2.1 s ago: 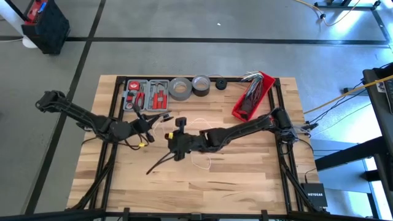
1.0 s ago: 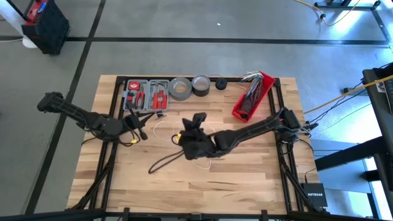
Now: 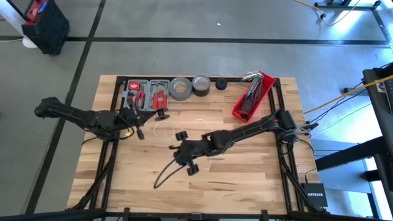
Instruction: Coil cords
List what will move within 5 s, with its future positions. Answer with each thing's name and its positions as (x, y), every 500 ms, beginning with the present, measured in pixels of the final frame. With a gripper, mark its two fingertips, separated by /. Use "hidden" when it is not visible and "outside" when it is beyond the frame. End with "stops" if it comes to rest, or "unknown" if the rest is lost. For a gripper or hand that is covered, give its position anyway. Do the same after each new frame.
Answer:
black round spool: (161, 113) (159, 114) (157, 114) (156, 111) (156, 109) (160, 113) (167, 116) (169, 117) stops
robot's left gripper: (155, 112)/(155, 112) (149, 112)/(149, 112) (152, 113)/(152, 113) (153, 109)/(153, 109) (152, 108)/(152, 108) (156, 111)/(156, 111) (164, 115)/(164, 115) (165, 116)/(166, 118) (164, 127)/(163, 132) (162, 124)/(162, 129) (156, 117)/(157, 123)
robot's right gripper: (173, 156)/(173, 156) (198, 127)/(198, 127) (197, 112)/(197, 112) (198, 117)/(199, 117) (193, 126)/(194, 123) (197, 127)/(198, 122) (196, 127)/(198, 123) (195, 128)/(197, 123) (195, 128)/(197, 123) (209, 115)/(211, 112) (198, 122)/(199, 118)

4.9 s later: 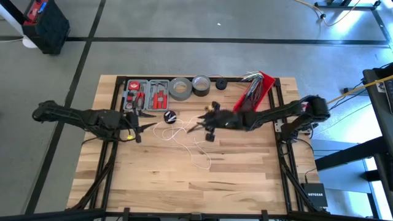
robot's right gripper: (196, 123)/(197, 118) (218, 115)/(218, 114) (230, 119)/(230, 118) (236, 120)/(236, 119) (241, 116)/(241, 114) (244, 113)/(244, 112) stops

